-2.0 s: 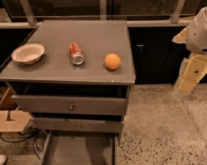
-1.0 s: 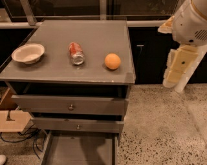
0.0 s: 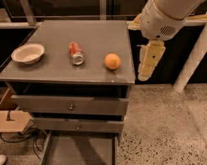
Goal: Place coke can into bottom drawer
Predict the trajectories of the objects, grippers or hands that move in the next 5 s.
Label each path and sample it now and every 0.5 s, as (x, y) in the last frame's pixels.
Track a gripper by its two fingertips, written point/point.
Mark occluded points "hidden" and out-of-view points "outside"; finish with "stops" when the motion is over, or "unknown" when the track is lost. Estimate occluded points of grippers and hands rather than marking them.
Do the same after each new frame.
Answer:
robot gripper with yellow fingers: (143, 79)/(129, 28) (136, 77)/(124, 26) (127, 70)/(118, 22) (122, 61)/(114, 12) (120, 58)/(111, 9) (118, 56)/(109, 8) (114, 50)/(103, 6) (112, 50)/(99, 7) (105, 48)/(89, 9) (92, 45)/(76, 8) (85, 46)/(71, 11)

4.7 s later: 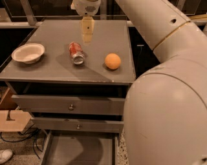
robot gripper with yellow fingers: (87, 44)/(72, 8) (85, 47)/(70, 13) (82, 50)/(67, 17) (81, 52)/(65, 22) (81, 58)/(65, 30) (81, 60)/(65, 33) (81, 62)/(65, 37) (81, 64)/(66, 39) (79, 63)/(67, 42) (78, 62)/(67, 43) (77, 61)/(67, 43)

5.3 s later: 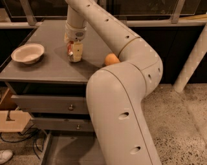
red coke can: (74, 51) (78, 48) (81, 46) (83, 44) (82, 43) (79, 43) (77, 46) (76, 54) (76, 68) (76, 70) (75, 76)
robot gripper with yellow fingers: (77, 61)/(67, 43) (80, 59)/(71, 40) (84, 57)/(75, 37) (86, 56)/(77, 34) (85, 55)/(76, 32) (83, 56)/(73, 32) (80, 59)/(70, 34) (80, 68)/(70, 42) (80, 83)/(70, 54) (80, 85)/(70, 56) (79, 92)/(70, 62)

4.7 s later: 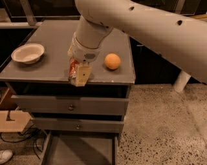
red coke can: (76, 71) (75, 79) (74, 88) (71, 99) (67, 109) (64, 116) (62, 121) (60, 127) (57, 131) (53, 136) (52, 139)
robot gripper with yellow fingers: (80, 86)/(70, 57) (78, 94)/(69, 64) (77, 103)/(69, 72) (74, 115)/(67, 83) (68, 125)/(64, 93) (65, 131)/(62, 99) (63, 137)/(61, 104) (60, 142)/(61, 109) (55, 147)/(59, 114) (51, 152)/(57, 119) (49, 154)/(56, 121)

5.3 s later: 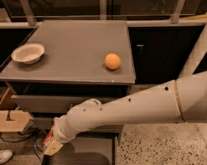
red coke can: (51, 140) (54, 142) (58, 146) (59, 147) (63, 150) (64, 150) (65, 151) (66, 151) (67, 153) (71, 155) (74, 154)
robot gripper with yellow fingers: (48, 154)/(56, 122) (50, 156)/(59, 126) (54, 159)/(63, 131) (56, 160)/(64, 133) (60, 163)/(68, 138) (60, 163)/(69, 138) (62, 162)/(71, 140) (62, 162)/(72, 141) (63, 162)/(73, 143) (67, 164)/(77, 145) (71, 164)/(80, 145)

